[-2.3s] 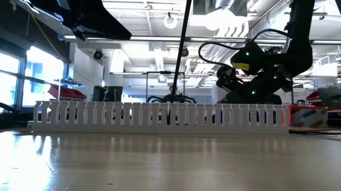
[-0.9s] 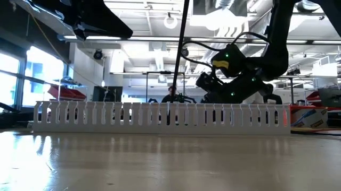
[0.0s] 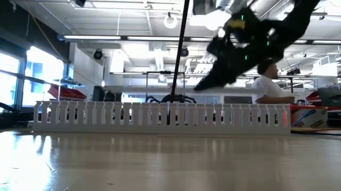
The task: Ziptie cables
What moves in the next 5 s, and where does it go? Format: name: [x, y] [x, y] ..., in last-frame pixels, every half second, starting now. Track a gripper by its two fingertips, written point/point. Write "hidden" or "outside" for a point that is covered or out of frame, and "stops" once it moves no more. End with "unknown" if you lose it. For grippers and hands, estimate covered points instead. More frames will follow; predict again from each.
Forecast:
white slotted cable raceway: [162, 118] [162, 118] [162, 118] [162, 118] [161, 118] [161, 118] [161, 118] [160, 118] [159, 118] [157, 118] [154, 118]
long white raceway cover: [196, 91] [167, 83] [150, 76] [150, 74] [150, 75] [149, 74] [150, 73] [149, 73] [150, 74] [149, 73] [146, 73]
robot's left gripper: outside [87, 7]/[87, 7] [56, 55]/[56, 55] [57, 56]/[57, 56] [57, 56]/[57, 56] [51, 65]/[51, 65] [53, 63]/[53, 63] [55, 62]/[55, 62] [54, 88]/[54, 88] [61, 71]/[61, 71] [61, 74]/[61, 74]
robot's right gripper: [194, 93]/[194, 95] [177, 54]/[174, 61] [169, 72]/[168, 76] [175, 71]/[173, 78] [173, 62]/[171, 71] [175, 66]/[173, 73] [175, 67]/[174, 75] [175, 66]/[173, 74] [175, 65]/[173, 73] stops

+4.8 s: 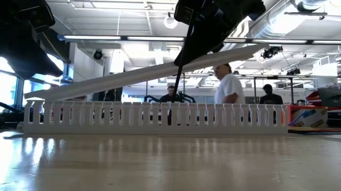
long white raceway cover: [148, 73] [144, 72] [145, 75] [145, 73] [144, 72] [143, 71] [144, 72] [140, 71] [140, 73] [145, 75] [145, 73]
robot's left gripper: [60, 73]/[60, 73] [60, 81]/[60, 81] [58, 92]/[58, 92] [59, 80]/[59, 80] [59, 82]/[59, 82] [59, 82]/[59, 82] [63, 76]/[63, 76] stops
robot's right gripper: [176, 64]/[173, 72] [178, 63]/[173, 71] [180, 66]/[175, 73] [175, 58]/[171, 66] [176, 59]/[172, 68] [180, 59]/[175, 68] [177, 60]/[172, 67] [175, 61]/[170, 68] [177, 63]/[172, 69] [177, 64]/[172, 70] [175, 64]/[171, 69]

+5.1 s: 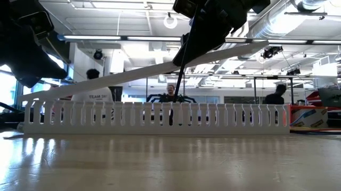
white slotted cable raceway: [157, 118] [163, 118] [166, 118] [166, 118] [166, 118] [165, 118] [164, 118] stops
long white raceway cover: [144, 73] [151, 74] [155, 71] [157, 67] [152, 68] [152, 70] [153, 72] [153, 73] [152, 72] [151, 71] [150, 68]
robot's left gripper: [65, 74]/[65, 74] [69, 74]/[69, 74] [94, 39]/[94, 39] [105, 70]/[105, 70] [99, 51]/[99, 51] [89, 71]/[89, 71] [86, 66]/[86, 66] [89, 72]/[89, 72] [86, 87]/[86, 87] [87, 82]/[87, 82] [90, 75]/[90, 75]
robot's right gripper: [175, 64]/[171, 69] [175, 66]/[173, 72] [171, 60]/[171, 68] [174, 60]/[175, 68] [172, 62]/[171, 69] [174, 67]/[173, 74] [175, 66]/[173, 74] [177, 67]/[175, 74] [176, 67]/[174, 74] [174, 60]/[172, 68] [174, 56]/[173, 64]

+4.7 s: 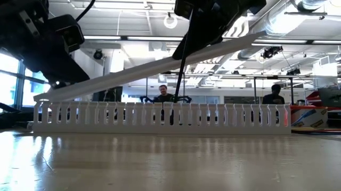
white slotted cable raceway: [162, 118] [162, 118] [162, 118] [166, 118] [166, 118] [166, 118] [166, 118] [168, 118] [171, 118] [176, 118] [181, 118]
long white raceway cover: [151, 69] [150, 67] [152, 70] [181, 63] [184, 63] [185, 63] [185, 63] [185, 63] stops
black cable: [183, 61] [183, 61] [183, 61] [180, 61] [180, 61] [180, 61] [180, 61] [179, 61] [181, 61] [186, 61] [195, 61]
robot's left gripper: [87, 81]/[87, 81] [90, 75]/[90, 75] [90, 77]/[90, 77] [64, 50]/[61, 46] [1, 121]/outside [10, 135]/outside [45, 120]/[29, 122] [63, 107]/[48, 108] [61, 110]/[46, 114] [66, 112]/[50, 115] [76, 104]/[60, 106]
robot's right gripper: [174, 58]/[172, 66] [176, 56]/[174, 65] [177, 59]/[175, 67] [188, 58]/[187, 61] stops

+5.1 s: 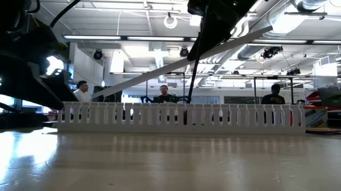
white slotted cable raceway: [182, 118] [181, 118] [190, 117] [191, 119] [191, 119] [191, 119] [191, 119] [190, 119] [189, 119] stops
black cable: [197, 61] [198, 61] [200, 61] [201, 62] [201, 62] stops
robot's left gripper: [78, 105]/[62, 107] [82, 114]/[67, 119] [77, 112]/[67, 115] [86, 92]/[68, 90] [96, 41]/[93, 37] [80, 73]/[79, 69] [81, 80]/[80, 78] [85, 69]/[84, 66] [83, 87]/[81, 85] stops
robot's right gripper: [189, 59]/[189, 62] [188, 58]/[188, 61] [188, 59]/[189, 61] [189, 58]/[188, 60] [193, 42]/[190, 47] [194, 54]/[191, 61] [194, 69]/[192, 75] [191, 60]/[189, 68] [199, 58]/[196, 66] stops

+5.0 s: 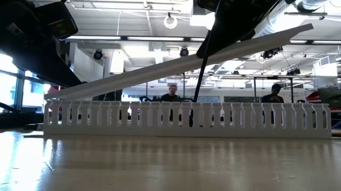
white slotted cable raceway: [188, 119] [191, 119] [193, 119] [194, 119] [197, 120] [197, 120] [201, 120] [207, 119] [196, 119] [165, 117] [232, 120]
long white raceway cover: [180, 65] [184, 68] [191, 82] [193, 87] [196, 93] [197, 102] [201, 103] [207, 103] [196, 101] [167, 95] [232, 101]
black cable: [204, 62] [210, 62] [210, 62] [207, 62] [209, 62] [203, 62] [208, 62] [220, 62] [219, 62] [213, 62] [200, 60]
robot's left gripper: [84, 88]/[82, 87] [87, 98]/[85, 97] [86, 100]/[85, 99] [103, 72]/[102, 71] [119, 109]/[119, 109] [134, 67]/[134, 67] [149, 109]/[149, 109] [156, 109]/[156, 109] [135, 95]/[135, 95] [159, 54]/[159, 54] [176, 76]/[176, 76]
robot's right gripper: [198, 56]/[195, 65] [202, 60]/[198, 68] [207, 81]/[203, 87] [206, 84]/[202, 89] [213, 89]/[207, 93] [199, 80]/[198, 82] [228, 63]/[227, 65] [260, 109]/[258, 110] [316, 74]/[312, 77] [224, 94]/[225, 93] [259, 52]/[256, 54]

